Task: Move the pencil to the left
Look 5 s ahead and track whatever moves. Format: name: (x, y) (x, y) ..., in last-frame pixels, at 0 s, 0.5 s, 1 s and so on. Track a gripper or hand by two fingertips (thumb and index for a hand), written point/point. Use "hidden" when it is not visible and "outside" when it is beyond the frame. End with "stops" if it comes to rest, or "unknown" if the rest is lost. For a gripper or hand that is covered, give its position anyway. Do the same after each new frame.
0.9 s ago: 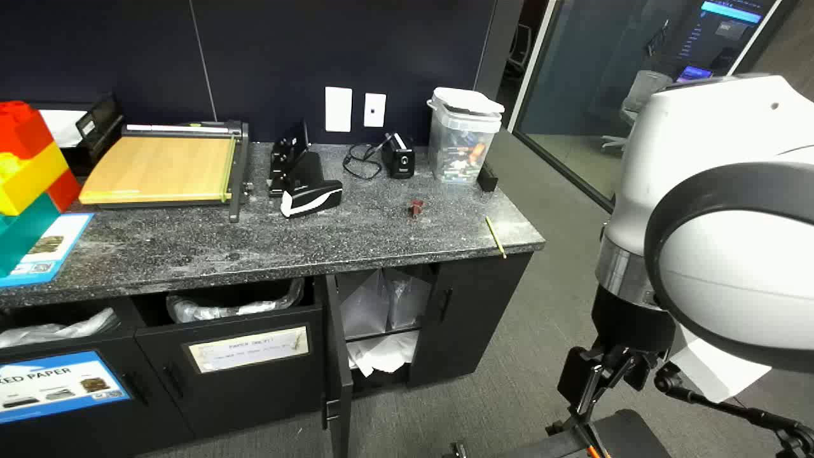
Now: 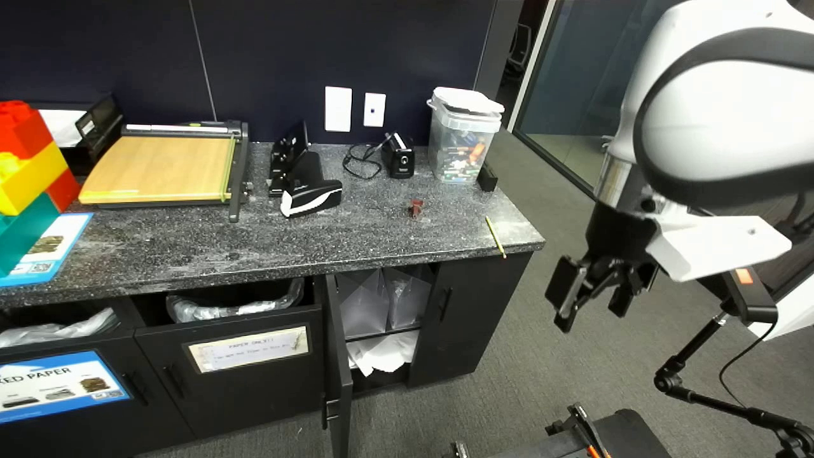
human hand: outside outside (813, 368)/(810, 361) (809, 364)/(795, 362) (789, 373)/(763, 359) (768, 380)/(741, 362) (750, 385)/(727, 368) (746, 389)/(724, 374) outside outside outside
gripper: (616, 309)/(566, 323) (585, 226)/(539, 227) (549, 203)/(510, 202) (539, 212)/(503, 211) (535, 231)/(501, 228) (528, 242)/(495, 237) (519, 244)/(488, 235) (515, 247)/(485, 238) (505, 248)/(486, 242) (503, 248)/(499, 247) (495, 239)/(491, 238)

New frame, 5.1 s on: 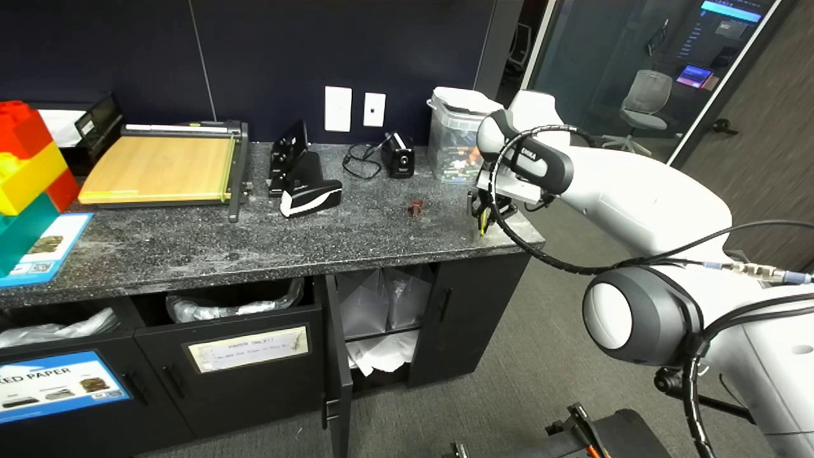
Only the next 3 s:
yellow pencil: (486, 215) (431, 195) hidden hidden hidden (383, 256) (384, 256)
gripper: (487, 232)/(482, 230) (436, 203)/(432, 203) (389, 220)/(384, 220) (379, 240)/(374, 241) (387, 255)/(382, 255) (393, 264)/(383, 265) (403, 258)/(372, 258)

